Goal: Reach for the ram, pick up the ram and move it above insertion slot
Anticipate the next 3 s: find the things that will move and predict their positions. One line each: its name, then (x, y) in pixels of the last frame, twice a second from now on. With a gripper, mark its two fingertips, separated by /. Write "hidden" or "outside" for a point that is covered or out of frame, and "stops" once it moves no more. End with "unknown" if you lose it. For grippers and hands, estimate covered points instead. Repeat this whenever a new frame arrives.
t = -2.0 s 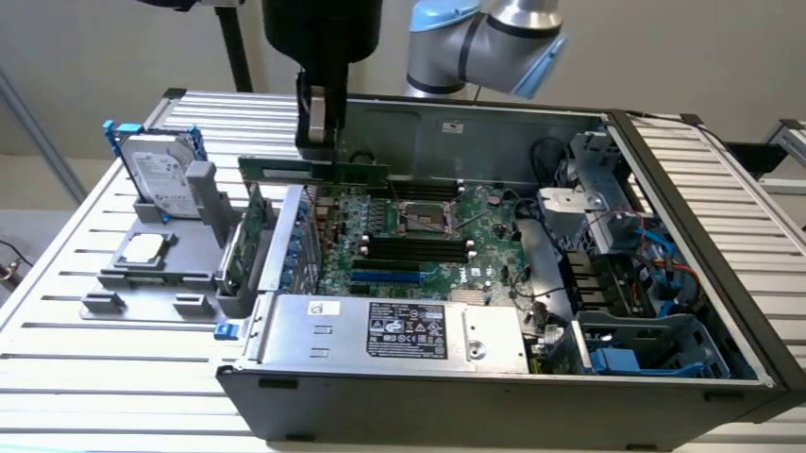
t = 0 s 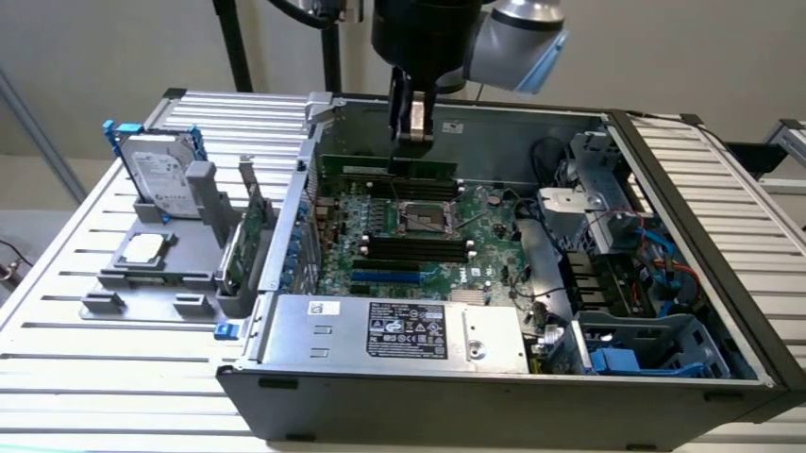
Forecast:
green RAM module: (388, 169) (398, 164) (408, 159) (416, 155) (421, 153) (425, 151) (428, 150)
gripper: (401, 170)/(402, 172) (411, 165)/(411, 167) (420, 160)/(420, 162) (429, 156)/(429, 158) (437, 153)/(437, 155) stops

